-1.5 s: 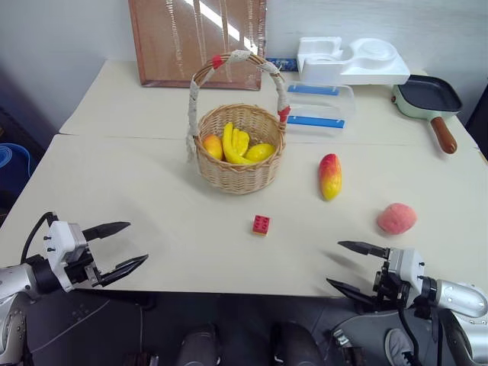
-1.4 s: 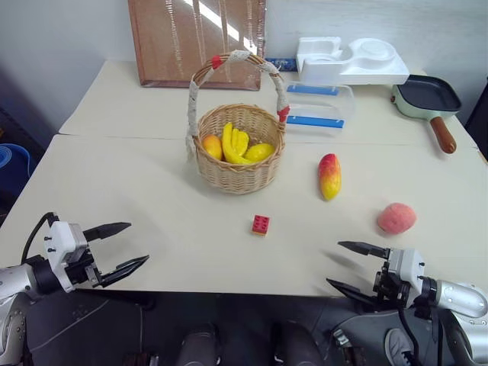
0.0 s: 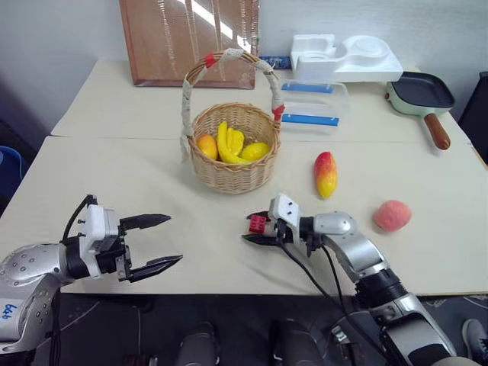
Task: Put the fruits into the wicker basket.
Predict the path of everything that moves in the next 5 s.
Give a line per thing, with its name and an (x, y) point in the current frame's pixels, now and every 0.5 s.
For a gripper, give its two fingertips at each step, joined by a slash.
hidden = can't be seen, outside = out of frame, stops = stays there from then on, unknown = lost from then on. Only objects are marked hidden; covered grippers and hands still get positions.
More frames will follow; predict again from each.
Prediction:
red and yellow toy block: (258, 225) (353, 217) (463, 217) (460, 226) (464, 226) (467, 225) hidden (461, 225) (466, 229) (465, 228) hidden
red and yellow mango: (326, 175) (331, 176) (323, 174) (324, 174) (325, 173) (323, 169) (284, 151) (232, 120) (244, 142) stops
left gripper: (172, 217)/(183, 255) (221, 209)/(225, 253) (232, 208)/(234, 251) (213, 205)/(219, 246) (189, 188)/(203, 223) (188, 183)/(205, 217) (166, 175)/(188, 204) (156, 172)/(182, 196) (167, 168)/(190, 197) (195, 187)/(207, 223) (203, 191)/(214, 228)
right gripper: (246, 217)/(242, 236) (341, 209)/(333, 220) (459, 206)/(446, 208) (467, 183)/(442, 193) (384, 121)/(359, 139) (312, 156)/(305, 171) (273, 139)/(266, 158) (233, 112)/(222, 129) (306, 135)/(283, 167) (432, 212)/(397, 232) (422, 184)/(390, 197)

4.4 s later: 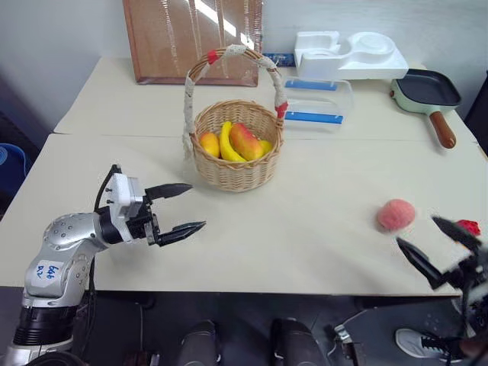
red and yellow toy block: (467, 230) (454, 221) hidden hidden (455, 222) (449, 217) (448, 215) hidden hidden (460, 223) (464, 226)
red and yellow mango: (246, 143) (236, 144) (241, 144) (240, 144) (236, 143) (230, 143) (237, 146) (259, 154) (281, 161) (397, 160) (403, 165)
pink peach: (396, 215) (385, 210) (334, 184) (263, 147) (214, 141) (203, 143) (207, 143) (228, 141) (249, 139) (403, 125) (406, 130)
wicker basket: (237, 137) (226, 140) (232, 139) (230, 138) (226, 138) (220, 139) (227, 140) (252, 145) (278, 149) (402, 153) (405, 158)
left gripper: (193, 186)/(206, 222) (203, 190)/(213, 226) (180, 184)/(197, 215) (151, 174)/(177, 199) (135, 166)/(167, 189) (138, 157)/(169, 183) (144, 153)/(173, 180) (151, 153)/(177, 180) (157, 154)/(182, 181) (184, 146)/(204, 174) (181, 153)/(199, 181)
right gripper: (432, 217)/(396, 238) (432, 191)/(397, 207) (355, 159)/(325, 174) (270, 128)/(244, 145) (224, 109)/(200, 129) (272, 108)/(253, 132) (284, 109)/(269, 131) (297, 121)/(288, 135) (311, 133)/(307, 140) (436, 145)/(429, 149) (461, 151)/(430, 167)

